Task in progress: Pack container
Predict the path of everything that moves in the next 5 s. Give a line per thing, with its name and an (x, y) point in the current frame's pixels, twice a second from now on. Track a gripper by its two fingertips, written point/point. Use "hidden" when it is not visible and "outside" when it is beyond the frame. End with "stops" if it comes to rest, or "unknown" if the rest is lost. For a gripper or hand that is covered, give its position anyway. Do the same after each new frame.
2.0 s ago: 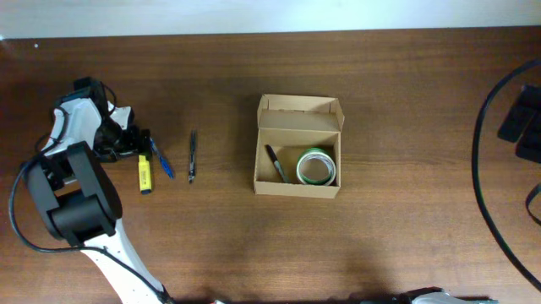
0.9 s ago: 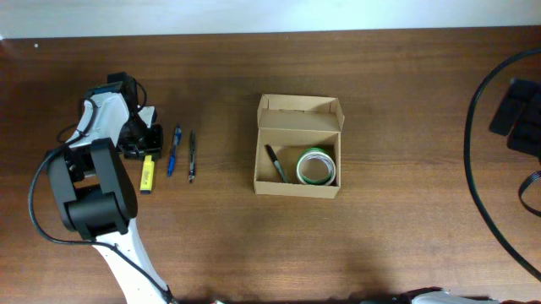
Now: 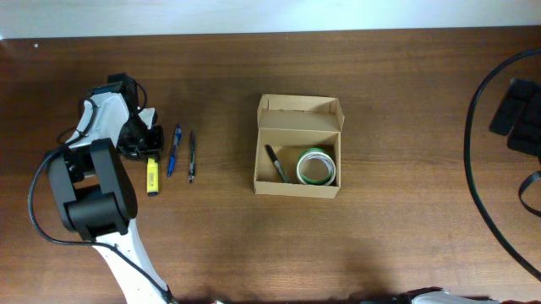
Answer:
yellow highlighter: (152, 173) (182, 151) (215, 125) (249, 127) (284, 142) (278, 157) (272, 166) stops
robot's left gripper: (151, 161)/(157, 160) (132, 133)/(139, 132) (187, 98)/(193, 99) (279, 96)/(286, 99) (295, 123)/(301, 126) (287, 138)/(292, 141) (278, 151)/(284, 154) (273, 138)/(295, 154) (256, 85)/(285, 97) (151, 108)/(185, 105) (148, 132)/(181, 131)
robot's right gripper: (520, 87)/outside (520, 87)/outside (515, 87)/outside (510, 87)/outside (509, 87)/outside (509, 87)/outside (509, 87)/outside (506, 88)/outside (505, 88)/outside (504, 88)/outside (500, 89)/outside

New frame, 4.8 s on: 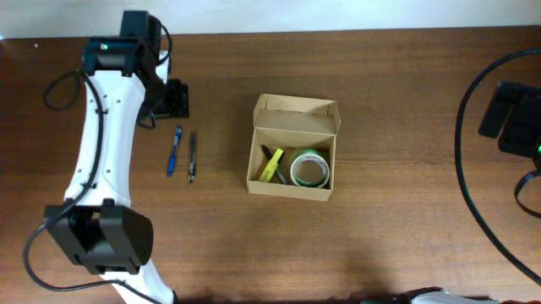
blue pen: (174, 150) (174, 150) (174, 150) (174, 150) (170, 150) (168, 149) (171, 137) (206, 105) (270, 126) (280, 147) (284, 156)
robot's left gripper: (147, 118)/(182, 116) (146, 139)/(176, 140) (156, 144)/(182, 147) (161, 145)/(182, 148) (170, 144)/(172, 144) (171, 144)/(171, 144) (168, 131)/(169, 131) (215, 90)/(216, 90) (281, 112)/(282, 112) (291, 142)/(291, 143) (298, 156)/(298, 157)

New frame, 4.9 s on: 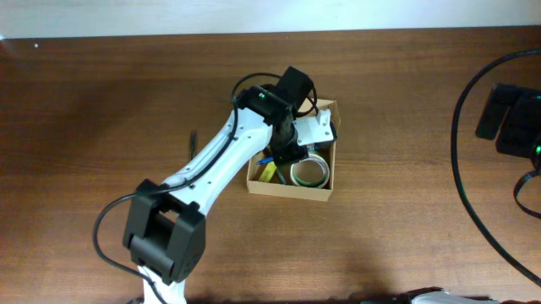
blue pen: (283, 155) (286, 161) (285, 166) (277, 170) stops
robot's left gripper: (296, 153)/(297, 154) (298, 164)/(298, 164) (298, 157)/(298, 173) (299, 138)/(301, 164) (221, 67)/(237, 74) (176, 115)/(191, 112) (192, 167)/(204, 165) (195, 165)/(200, 164) (197, 162)/(197, 161) (201, 99)/(201, 99) (271, 105)/(271, 105)

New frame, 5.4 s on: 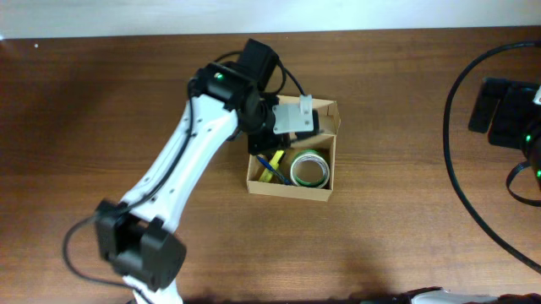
blue pen: (274, 171) (274, 171) (274, 177) (274, 184) stops
dark grey pen: (295, 141) (288, 173) (283, 179) (278, 186) stops
robot's left gripper: (286, 144)/(286, 144) (281, 175)/(281, 175) (282, 167)/(279, 187) (284, 155)/(281, 186) (247, 46)/(276, 88) (130, 71)/(172, 65) (156, 91)/(156, 91) (179, 106)/(179, 106) (205, 109)/(205, 109) (238, 113)/(238, 113) (261, 120)/(261, 120)
robot's right gripper: (489, 86)/outside (489, 86)/outside (489, 86)/outside (489, 86)/outside (490, 86)/outside (490, 86)/outside (441, 97)/(441, 97) (404, 121)/(404, 121) (409, 124)/(409, 124) (382, 135)/(382, 135) (371, 143)/(371, 143)

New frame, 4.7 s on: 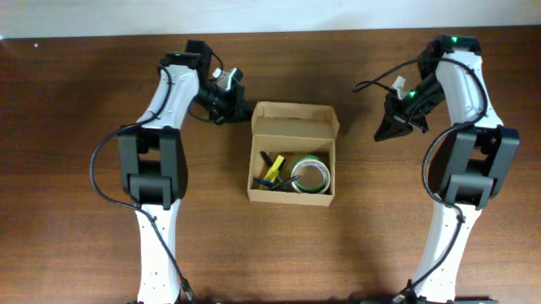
cardboard box with hinged lid: (293, 155) (294, 154) (295, 154) (294, 151) (295, 146) (298, 142) (299, 140) (300, 136) (301, 135) (303, 137) (302, 141)
robot's left gripper: (254, 117)/(254, 117) (262, 124)/(262, 124) (264, 124)/(264, 124) (266, 122)/(266, 122) (269, 119)/(269, 119) (275, 113)/(275, 113) (275, 113)/(275, 113) (275, 113)/(275, 113) (279, 107)/(279, 107) (281, 100)/(281, 100) (281, 101)/(281, 101)
robot's right gripper: (377, 139)/(377, 139) (361, 146)/(361, 146) (339, 149)/(339, 149) (331, 141)/(331, 141) (328, 137)/(328, 137) (334, 137)/(334, 137) (337, 134)/(337, 134) (340, 116)/(340, 116) (344, 115)/(344, 115) (347, 104)/(347, 104) (357, 87)/(357, 87)

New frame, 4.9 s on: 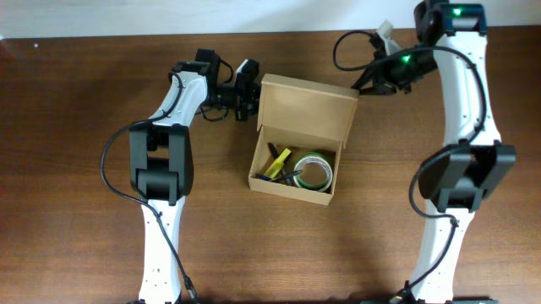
cardboard box with hinged lid: (303, 139) (300, 148) (297, 158) (295, 165) (296, 166) (301, 166) stops
robot's left gripper: (281, 101)/(281, 101) (280, 101)/(280, 101) (279, 111)/(279, 111) (289, 154)/(289, 154) (263, 154)/(263, 154) (273, 157)/(273, 157) (275, 153)/(275, 153) (276, 95)/(276, 95) (239, 88)/(239, 88) (117, 143)/(117, 143) (31, 211)/(31, 211)
robot's right gripper: (353, 91)/(353, 91) (383, 75)/(383, 75) (398, 74)/(398, 74) (412, 77)/(412, 77) (414, 85)/(414, 85) (417, 84)/(417, 84) (416, 85)/(419, 84) (395, 121)/(395, 121) (350, 161)/(350, 161) (428, 147)/(428, 147) outside

